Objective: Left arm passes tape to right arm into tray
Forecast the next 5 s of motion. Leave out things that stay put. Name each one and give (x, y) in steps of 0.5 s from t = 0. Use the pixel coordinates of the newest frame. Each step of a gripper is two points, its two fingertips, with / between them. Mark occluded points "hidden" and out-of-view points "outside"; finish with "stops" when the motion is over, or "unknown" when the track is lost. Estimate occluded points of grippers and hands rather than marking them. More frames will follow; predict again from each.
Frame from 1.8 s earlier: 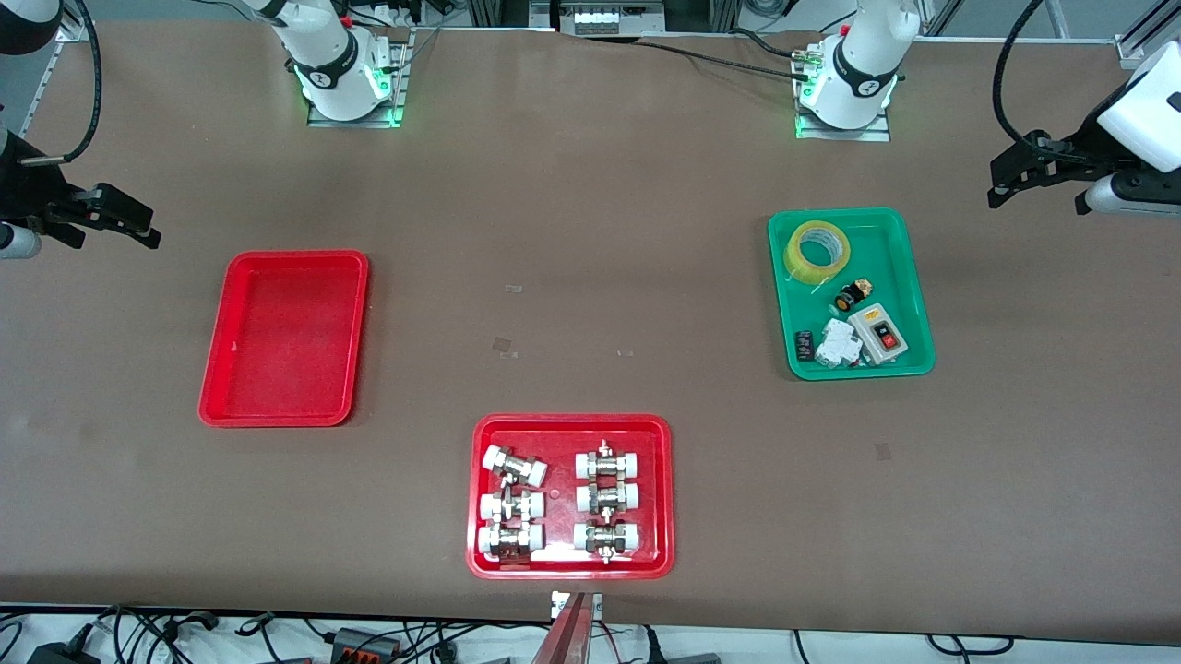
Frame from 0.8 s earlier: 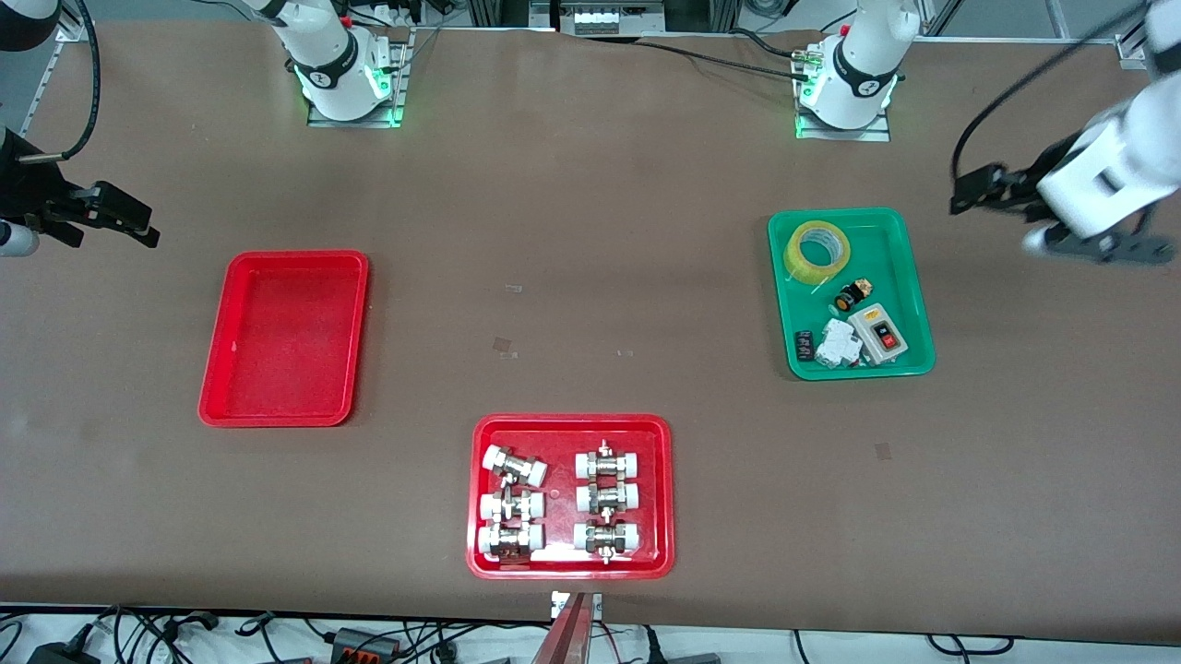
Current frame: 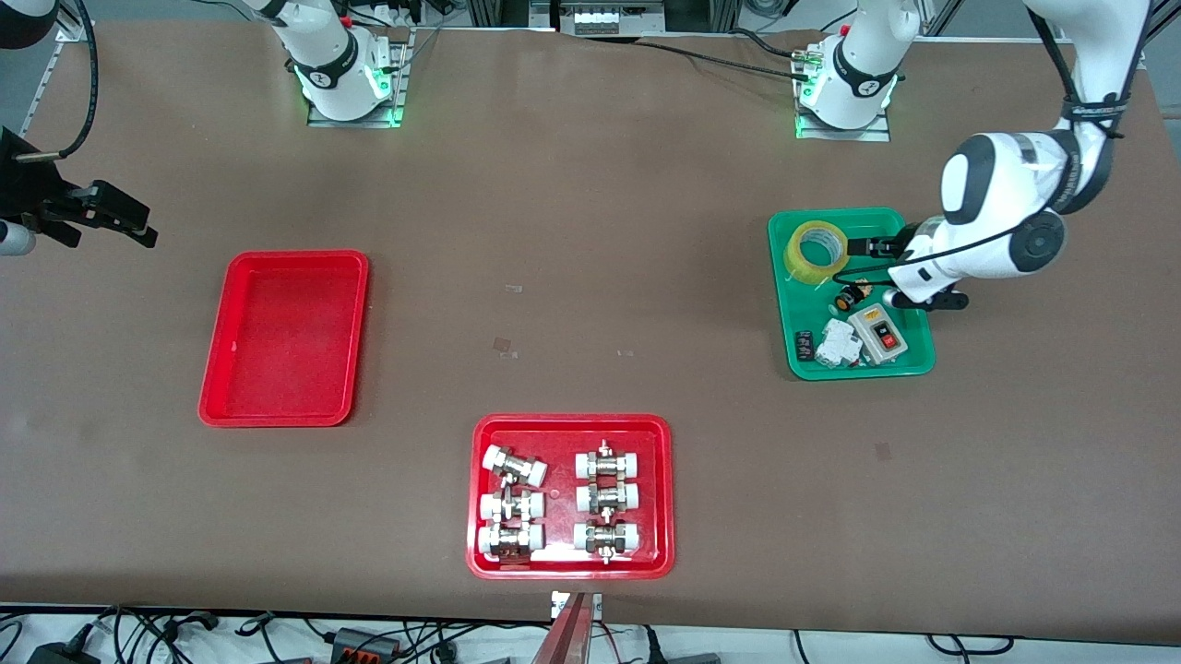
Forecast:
yellow tape roll: (817, 251) (817, 251) (817, 250) (816, 245) (826, 259) (725, 182) (642, 137) (602, 135) (577, 145) stops
robot's left gripper: (851, 250)/(898, 251) (830, 241)/(872, 240) (830, 243)/(852, 242) (835, 244)/(845, 243) (845, 257)/(857, 257) (751, 186)/(764, 190) (671, 131)/(683, 135) (600, 145)/(612, 148) stops
robot's right gripper: (79, 241)/(150, 241) (79, 241)/(150, 241) (79, 241)/(150, 241) (79, 241)/(150, 241) (81, 241)/(152, 242) (165, 247)/(230, 240) (244, 259)/(302, 246) (329, 244)/(377, 219) (435, 223)/(476, 192) (511, 178)/(560, 158) (526, 170)/(576, 156)

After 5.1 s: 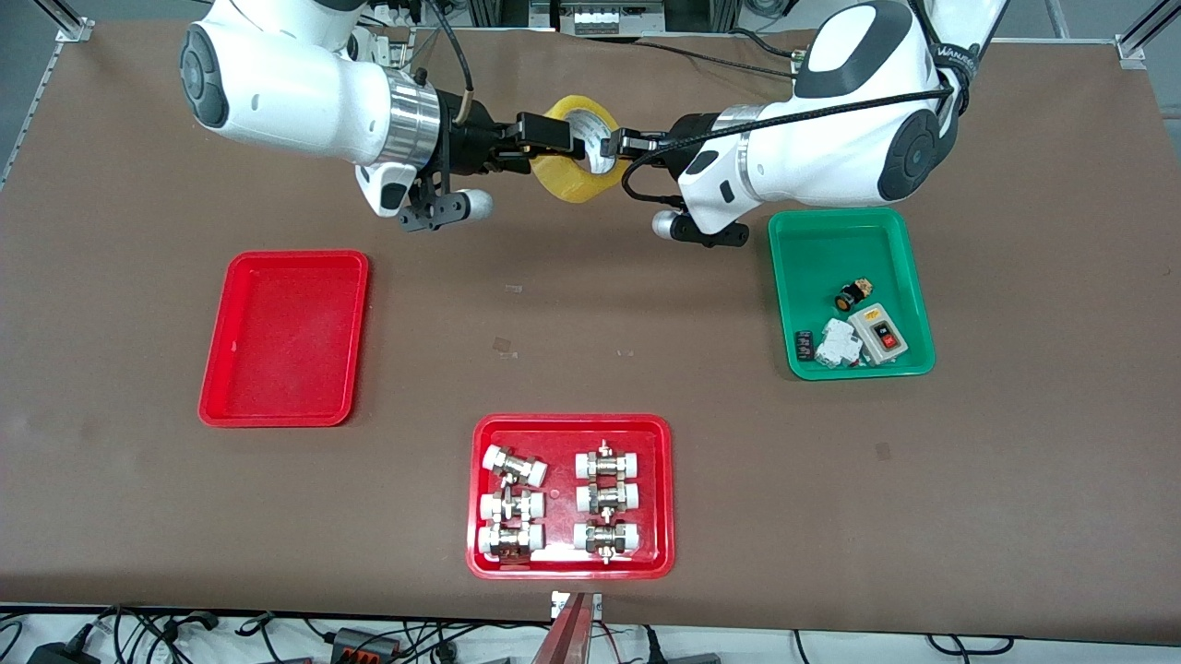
yellow tape roll: (578, 149) (578, 149) (578, 149) (578, 149) (579, 149) (579, 149) (578, 154) (523, 220) (416, 311) (331, 331) (312, 328)
robot's left gripper: (602, 148)/(615, 151) (602, 148)/(615, 151) (602, 149)/(615, 151) (603, 149)/(615, 152) (603, 149)/(615, 152) (603, 150)/(616, 152) (605, 147)/(636, 153) (734, 172)/(790, 178) (918, 198)/(975, 213) (965, 212)/(1043, 231) (998, 232)/(1076, 244)
robot's right gripper: (530, 166)/(581, 152) (524, 151)/(574, 136) (525, 151)/(574, 137) (526, 152)/(575, 138) (534, 155)/(576, 144) (544, 153)/(574, 144) (544, 154)/(574, 146) (533, 188)/(561, 184) (379, 310)/(395, 317) (286, 316)/(296, 317) (262, 313)/(268, 311)

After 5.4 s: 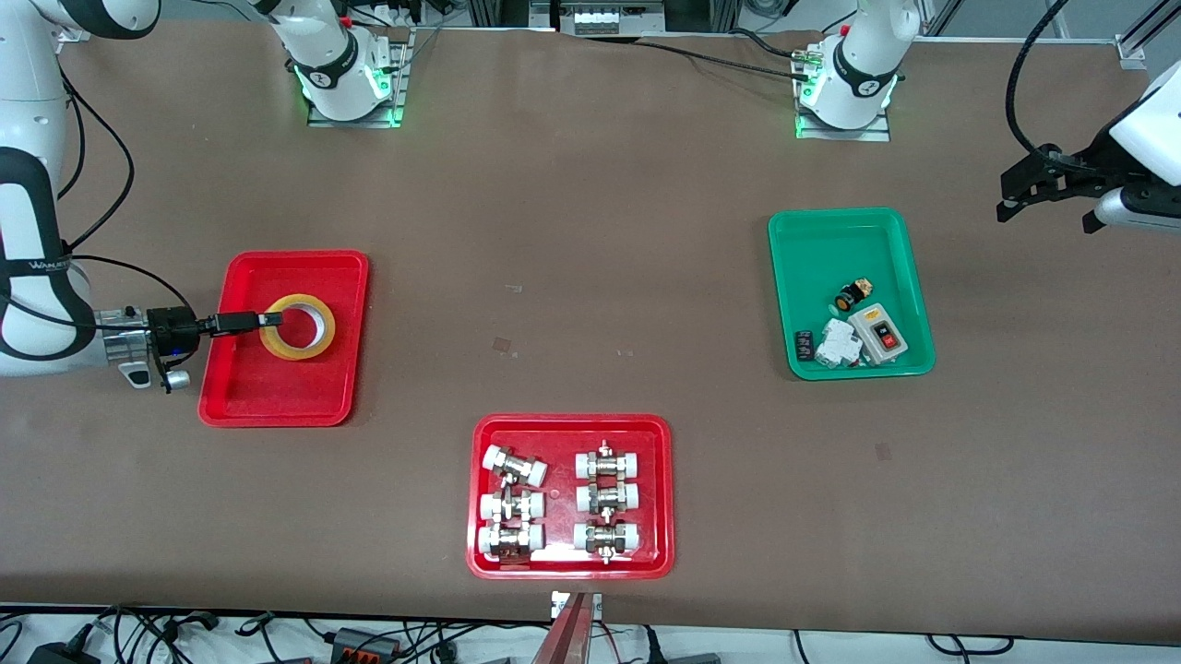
robot's left gripper: (1002, 216)/(1082, 226) (1008, 208)/(1089, 216) (1007, 209)/(1088, 218) (1021, 211)/(1102, 218) (1053, 224)/(1132, 226) stops
robot's right gripper: (276, 320)/(282, 317) (271, 324)/(280, 319) (265, 334)/(286, 325) (211, 337)/(248, 326) (144, 311)/(202, 307) (85, 312)/(155, 318) (62, 341)/(135, 345) (36, 330)/(113, 334) (44, 310)/(120, 315) (69, 270)/(142, 274) (72, 263)/(144, 266)

